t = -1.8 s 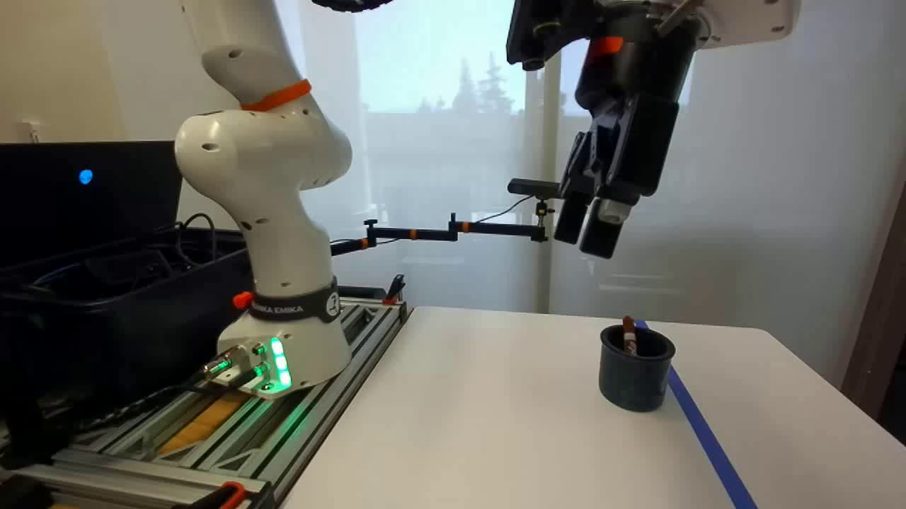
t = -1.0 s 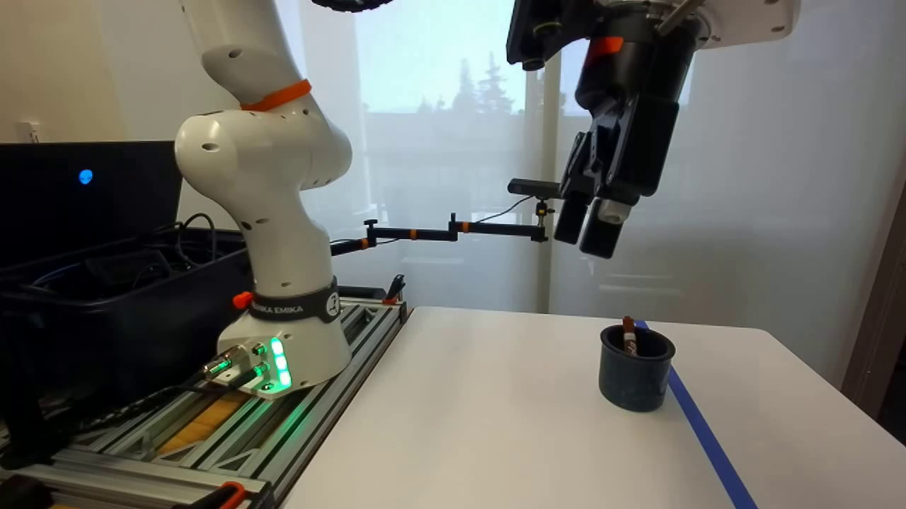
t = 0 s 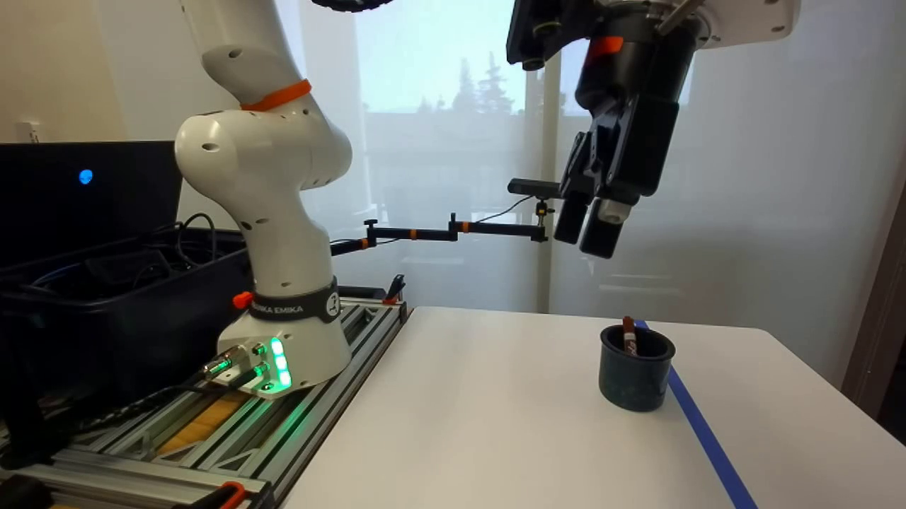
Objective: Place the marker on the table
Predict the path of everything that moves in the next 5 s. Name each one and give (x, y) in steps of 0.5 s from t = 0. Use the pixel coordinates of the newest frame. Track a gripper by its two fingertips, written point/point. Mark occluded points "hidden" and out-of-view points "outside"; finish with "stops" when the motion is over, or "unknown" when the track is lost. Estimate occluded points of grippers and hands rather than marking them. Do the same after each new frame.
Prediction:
gripper: (595, 255)/(564, 243) (595, 255)/(564, 243) (595, 255)/(564, 243) (595, 255)/(564, 243) (595, 255)/(564, 243) (602, 289)/(586, 267) (624, 339)/(625, 301) (626, 341)/(627, 302) (643, 317)/(642, 278) (643, 304)/(621, 267) (651, 323)/(609, 285)

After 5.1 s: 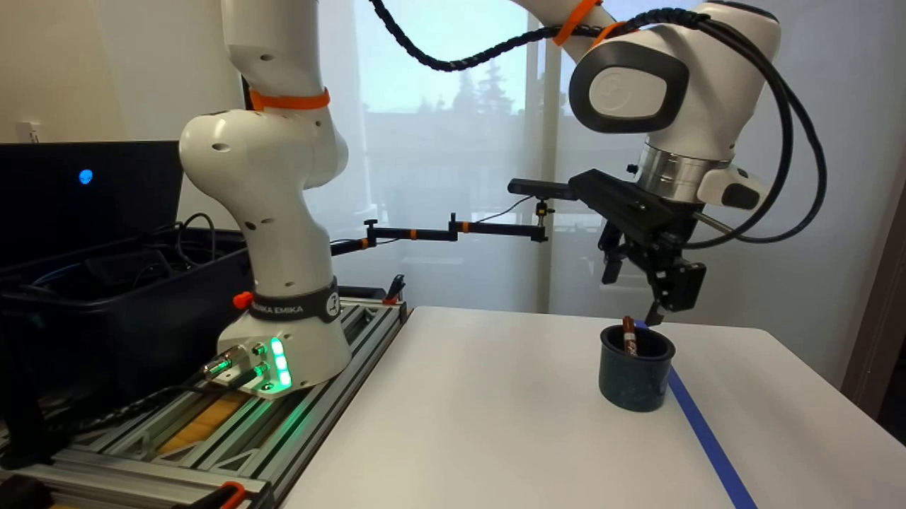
gripper: (650, 323)/(608, 285) (655, 321)/(603, 288) (670, 327)/(607, 304) (686, 332)/(623, 322) (680, 323)/(621, 312) (652, 321)/(612, 310) (649, 329)/(618, 319) (643, 338)/(611, 327) (645, 345)/(611, 333) (648, 348)/(619, 340) (644, 349)/(625, 343)

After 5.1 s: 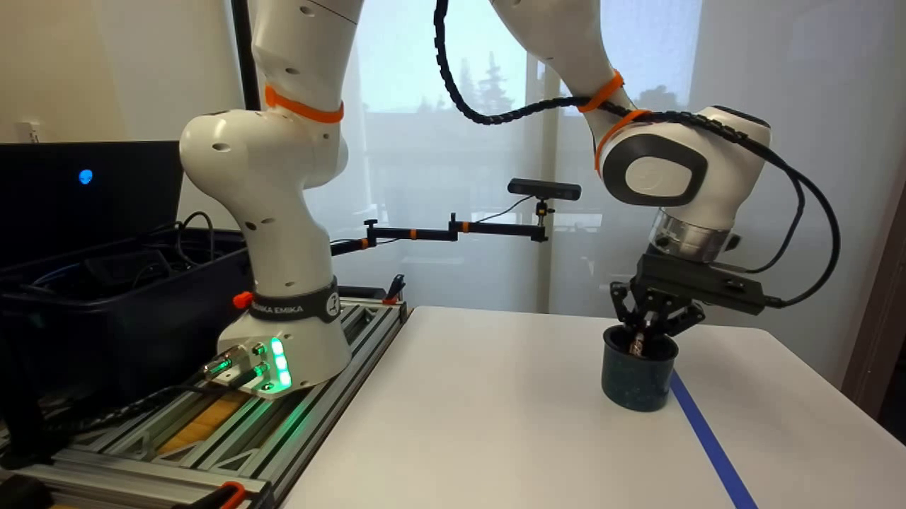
red and white marker: (636, 353) (621, 321) (606, 289) (591, 277) (574, 305) (567, 334) (575, 355) stops
gripper: (640, 347)/(628, 344) (653, 320)/(641, 317) (635, 265)/(623, 262) (589, 270)/(578, 267) (565, 294)/(555, 291) (570, 328)/(560, 325) (577, 345)/(568, 344) (590, 344)/(561, 340) (606, 322)/(560, 317) (605, 283)/(555, 271) (615, 257)/(562, 244)

